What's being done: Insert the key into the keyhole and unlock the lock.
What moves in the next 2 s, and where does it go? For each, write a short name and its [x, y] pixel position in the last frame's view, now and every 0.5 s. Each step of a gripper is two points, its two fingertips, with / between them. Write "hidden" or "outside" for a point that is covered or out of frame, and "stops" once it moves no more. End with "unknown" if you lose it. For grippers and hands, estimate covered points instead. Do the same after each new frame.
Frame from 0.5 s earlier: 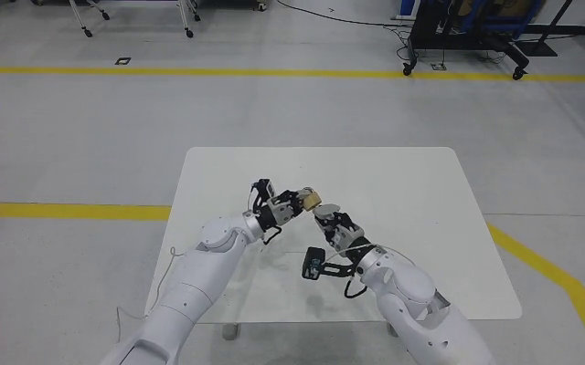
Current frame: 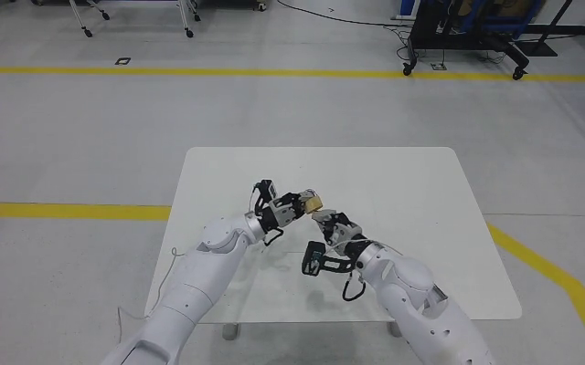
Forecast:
brass padlock: [312, 201] [309, 202] [306, 202] [308, 213] [312, 223]
small key: [315, 214] [311, 218] [307, 222] [312, 228] [317, 234]
robot's left gripper: [318, 193]/[318, 193] [320, 194]/[320, 194] [317, 192]/[317, 192] [316, 200]/[316, 200] [313, 228]/[317, 222]
robot's right gripper: [315, 213]/[315, 213] [327, 209]/[327, 208] [324, 214]/[331, 203] [364, 229]/[408, 186] [362, 230]/[407, 186]

